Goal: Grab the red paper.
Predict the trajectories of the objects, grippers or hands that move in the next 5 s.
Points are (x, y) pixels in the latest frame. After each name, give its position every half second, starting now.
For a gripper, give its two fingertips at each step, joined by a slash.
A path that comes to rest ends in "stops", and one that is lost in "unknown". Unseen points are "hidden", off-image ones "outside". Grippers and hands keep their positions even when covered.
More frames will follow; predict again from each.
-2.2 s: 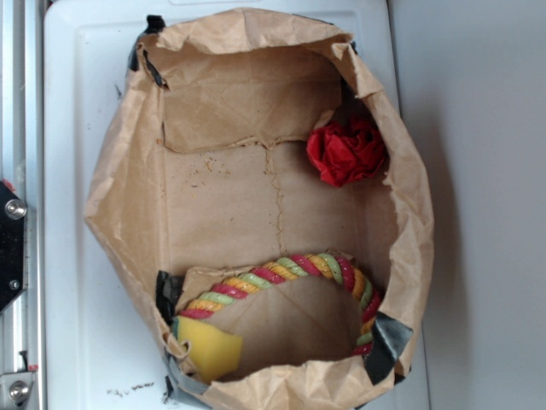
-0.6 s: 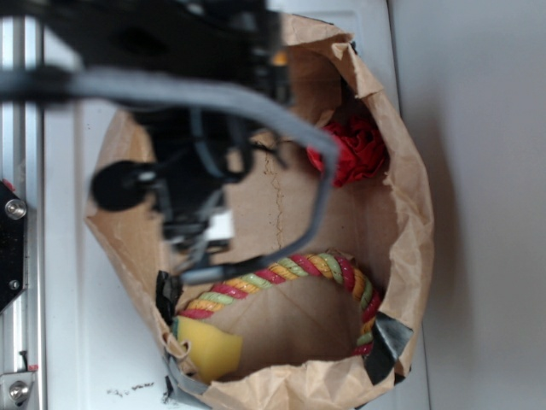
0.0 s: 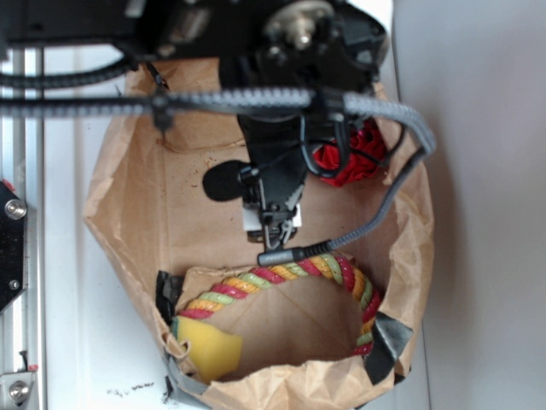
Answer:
robot's right gripper: (293, 68)/(306, 163) (298, 61)/(311, 157) (298, 61)/(310, 157) (302, 94)/(317, 181) (329, 102)/(346, 181) (354, 91)/(374, 169) (370, 73)/(393, 150) (380, 87)/(404, 163) (386, 99)/(412, 171) (393, 100)/(418, 170) (394, 93)/(416, 160)

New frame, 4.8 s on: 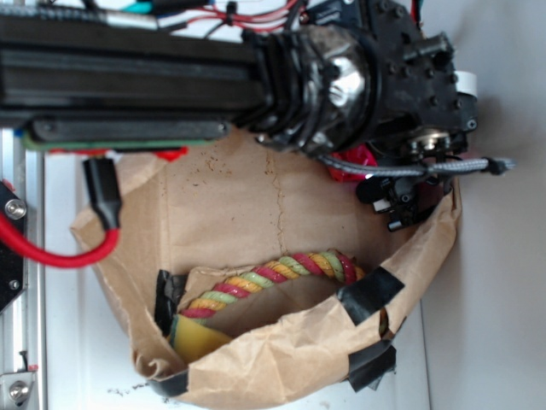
crumpled red paper: (357, 149) (355, 149) (340, 153) (316, 163) (317, 164) hidden hidden hidden (328, 180) hidden hidden
robot's right gripper: (395, 96)/(418, 164) (393, 93)/(413, 153) (377, 99)/(395, 151) (338, 110)/(348, 138) (305, 125)/(313, 151) (312, 101)/(328, 163) (336, 123)/(352, 208) (342, 131)/(357, 210) (355, 130)/(368, 205) (351, 150)/(361, 223) (342, 152)/(352, 218)

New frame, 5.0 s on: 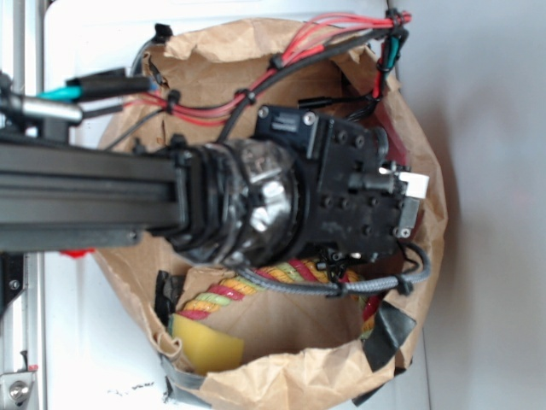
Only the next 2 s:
crumpled red paper: hidden hidden hidden (249, 184) (228, 169)
robot's right gripper: (342, 152)/(352, 218) (345, 165)/(353, 213) (330, 154)/(338, 203) (312, 131)/(321, 186) (296, 124)/(307, 185)

